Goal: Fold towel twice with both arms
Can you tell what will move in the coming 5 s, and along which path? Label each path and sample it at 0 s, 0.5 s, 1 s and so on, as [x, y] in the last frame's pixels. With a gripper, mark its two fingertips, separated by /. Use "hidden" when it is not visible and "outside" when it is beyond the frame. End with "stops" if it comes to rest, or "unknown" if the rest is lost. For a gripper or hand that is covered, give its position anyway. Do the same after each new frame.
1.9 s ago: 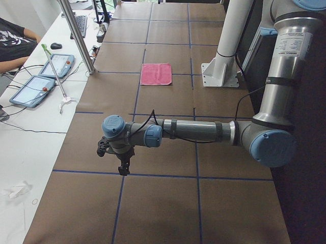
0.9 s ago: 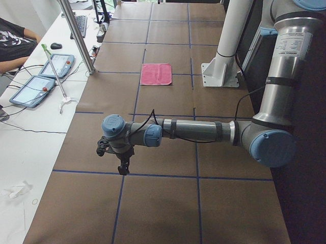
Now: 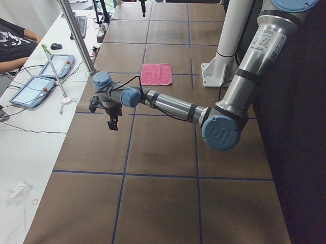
robot's left gripper: [117, 130]/[121, 117] [128, 102]/[129, 91] [145, 84]/[143, 75] [160, 79]/[154, 72] [169, 80]/[162, 74] [176, 84]/[168, 78] [177, 85]/[170, 79] [175, 86]/[168, 80] [174, 86]/[168, 81] [173, 86]/[170, 83] [172, 86]/[170, 84]
robot's right gripper: [144, 17]/[143, 12] [141, 30]/[142, 25] [148, 42]/[150, 37] [159, 53]/[163, 47] [166, 59]/[170, 54] [169, 62]/[173, 56] stops

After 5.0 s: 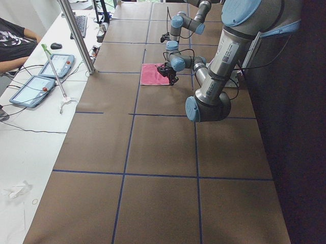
robot's right gripper: [169, 62]/[173, 56] [169, 61]/[174, 56] [169, 61]/[174, 56] [169, 61]/[174, 56] [169, 61]/[174, 56] [169, 61]/[174, 56] [169, 62]/[173, 56] [167, 65]/[171, 59] [166, 67]/[170, 61] stops

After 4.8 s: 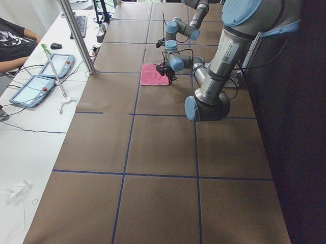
robot's left gripper: [170, 83]/[170, 83] [170, 83]/[170, 83] [170, 83]/[170, 83] [169, 83]/[169, 83] [169, 83]/[169, 83] [169, 82]/[169, 82] [166, 80]/[166, 80] [163, 79]/[163, 79] [161, 78]/[161, 78] [158, 79]/[157, 79] [154, 79]/[154, 79]
robot's right gripper: [166, 67]/[169, 63] [167, 65]/[168, 64] [167, 65]/[168, 64] [168, 64]/[168, 64] [168, 63]/[168, 63] [167, 63]/[167, 63] [166, 62]/[166, 62] [163, 60]/[163, 60] [161, 60]/[161, 60] [158, 59]/[158, 59] [155, 59]/[155, 59]

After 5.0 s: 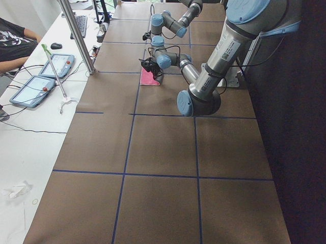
robot's left gripper: [154, 79]/[154, 79] [151, 80]/[151, 80] [149, 80]/[148, 80] [146, 80]/[146, 80] [143, 80]/[143, 80] [142, 81]/[142, 81] [143, 83]/[139, 78] [143, 83]/[138, 76] [143, 84]/[138, 76] [147, 85]/[142, 76] [154, 85]/[150, 76]
robot's right gripper: [155, 59]/[155, 59] [152, 59]/[152, 59] [149, 59]/[149, 59] [146, 60]/[146, 60] [143, 58]/[143, 58] [143, 58]/[143, 58] [141, 57]/[141, 57] [139, 58]/[143, 54] [138, 52]/[143, 47] [142, 44]/[147, 39] [147, 41]/[151, 36]

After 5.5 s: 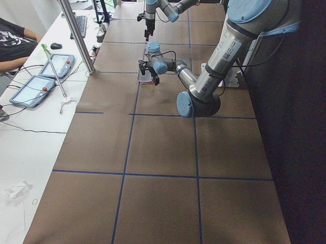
pink and grey towel: [146, 74] [146, 74] [146, 74] [146, 74] [146, 73] [146, 73] [146, 72] [145, 70] [145, 69] stops
robot's left gripper: [156, 85]/[153, 77] [155, 85]/[152, 78] [154, 85]/[151, 79] [154, 85]/[152, 81] [153, 83]/[152, 83] [151, 81]/[151, 80] [149, 74]/[149, 74] [148, 67]/[148, 66] [147, 63]/[147, 62] [148, 61]/[148, 61] [149, 60]/[149, 59]
robot's right gripper: [147, 41]/[151, 36] [148, 42]/[152, 37] [148, 42]/[152, 37] [148, 42]/[152, 37] [148, 41]/[152, 36] [148, 41]/[152, 36] [148, 41]/[152, 36] [150, 38]/[154, 33] [152, 33]/[155, 28] stops

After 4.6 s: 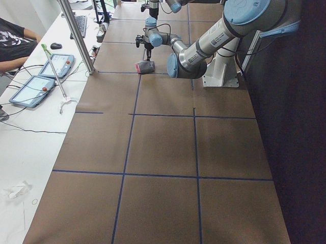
robot's left gripper: [148, 61]/[148, 60] [150, 59]/[150, 59] [151, 59]/[151, 59] [148, 62]/[149, 57] [145, 66]/[146, 57] [142, 76]/[143, 66] [133, 90]/[137, 80] [127, 121]/[132, 109] [123, 164]/[130, 147] [132, 197]/[139, 178] [131, 193]/[136, 174]
robot's right gripper: [152, 32]/[155, 27] [152, 31]/[154, 26] [152, 31]/[154, 26] [152, 31]/[154, 26] [151, 31]/[154, 26] [151, 29]/[153, 24] [149, 16]/[150, 10] [153, 2]/outside outside outside outside

